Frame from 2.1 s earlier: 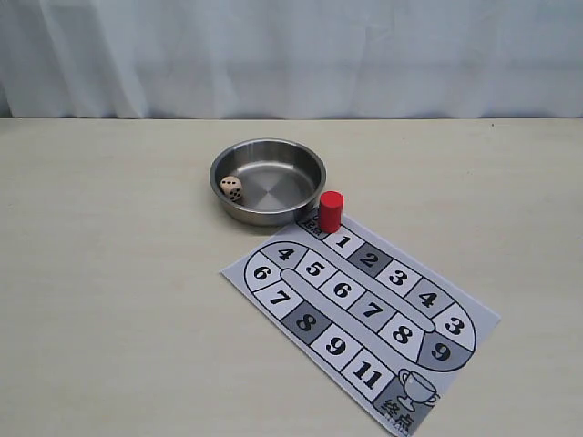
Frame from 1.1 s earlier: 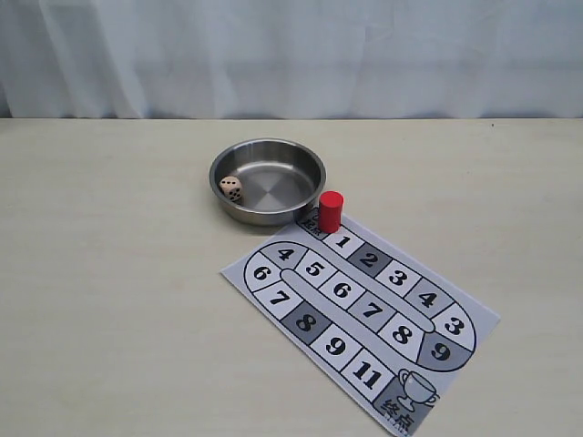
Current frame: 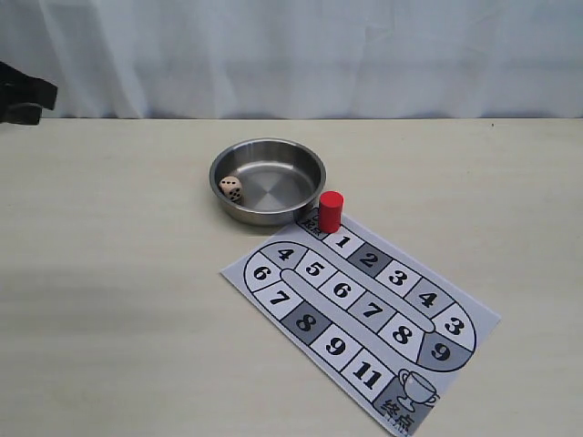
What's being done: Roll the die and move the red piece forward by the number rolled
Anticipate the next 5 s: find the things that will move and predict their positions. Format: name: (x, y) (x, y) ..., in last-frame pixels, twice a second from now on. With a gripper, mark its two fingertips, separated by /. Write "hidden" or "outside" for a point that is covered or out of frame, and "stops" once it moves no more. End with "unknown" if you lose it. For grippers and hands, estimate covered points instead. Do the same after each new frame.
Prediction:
wooden die: (230, 188) (230, 188) (230, 188) (230, 188) hidden hidden hidden (168, 151) (132, 192) (117, 228) (240, 246)
black gripper: (38, 118)/(55, 98) (145, 129)/(164, 111) (212, 152)/(221, 136) (235, 181)/(243, 170) (232, 199)/(241, 191) (230, 199)/(238, 192) (225, 197)/(233, 190) (186, 165)/(196, 153) (139, 194)/(152, 180) (121, 226)/(137, 213) (206, 212)/(216, 201)

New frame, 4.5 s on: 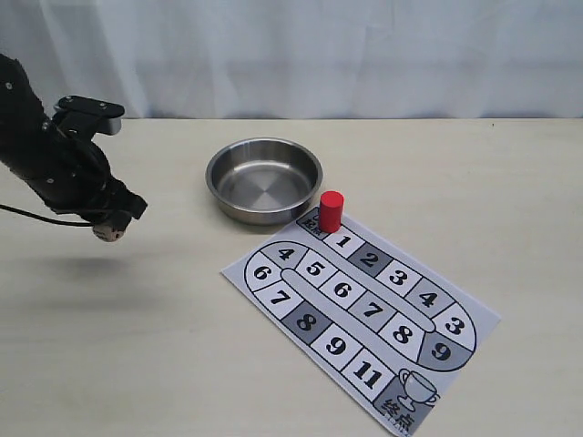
wooden die: (108, 227) (236, 246) (303, 253) (370, 260) (397, 263) stops
black gripper: (115, 227)/(131, 214) (206, 212)/(216, 200) (202, 217)/(212, 205) (198, 223)/(208, 209) (262, 215)/(271, 201) (319, 197)/(331, 178) (353, 203)/(365, 191) (353, 231)/(364, 218) (377, 267)/(385, 254) (374, 281)/(383, 269) (372, 282)/(382, 272)

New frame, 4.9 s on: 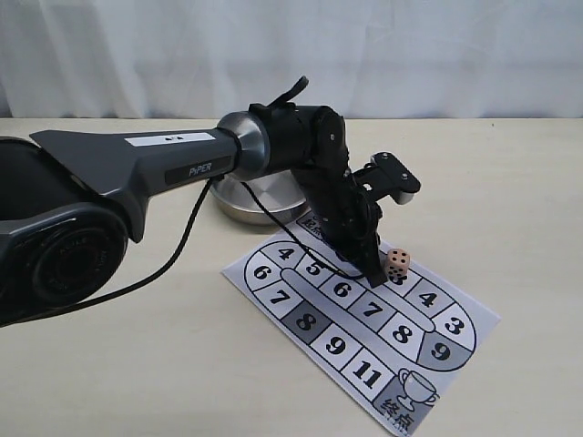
red cylinder piece: hidden hidden hidden (333, 209) (333, 209) (333, 209) (333, 210) (333, 210) (334, 207) (343, 220) (348, 227)
black gripper: (374, 286)/(384, 276) (365, 269)/(374, 258) (354, 239)/(367, 228) (343, 189)/(364, 179) (351, 197)/(372, 186) (353, 209)/(376, 198) (352, 214)/(375, 206) (350, 213)/(372, 207) (350, 207)/(371, 201) (360, 221)/(382, 217) (365, 229)/(388, 224)

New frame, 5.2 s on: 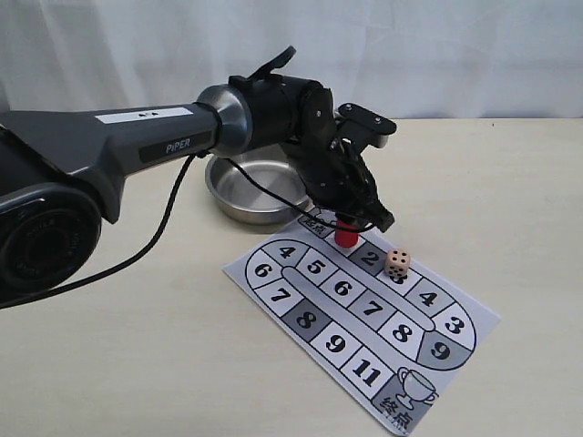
red cylinder piece: (348, 226) (363, 237) (360, 246) (376, 264) (386, 265) (402, 270) (420, 278) (434, 284) stops
black gripper: (365, 229)/(388, 223) (380, 240)/(403, 238) (378, 248)/(400, 244) (396, 267)/(420, 265) (407, 269)/(430, 268) (421, 278)/(444, 278) (436, 289)/(459, 291) (449, 299)/(471, 301) (449, 298)/(472, 301) (451, 294)/(474, 296) (444, 288)/(463, 284)

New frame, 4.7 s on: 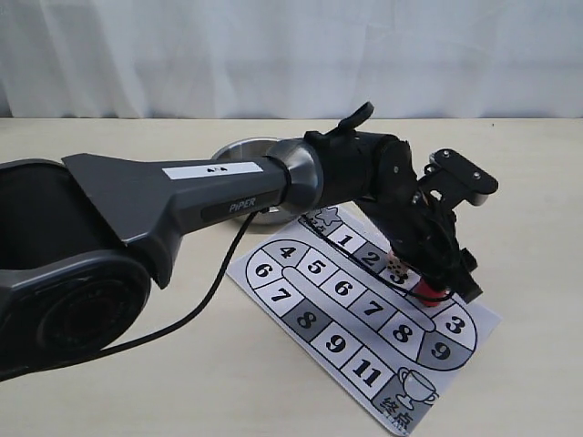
black gripper: (453, 292)/(475, 293) (438, 284)/(455, 278) (403, 270)/(416, 260) (318, 237)/(329, 227) (147, 204)/(177, 184) (31, 179)/(72, 153) (11, 170)/(51, 145) outside outside outside outside

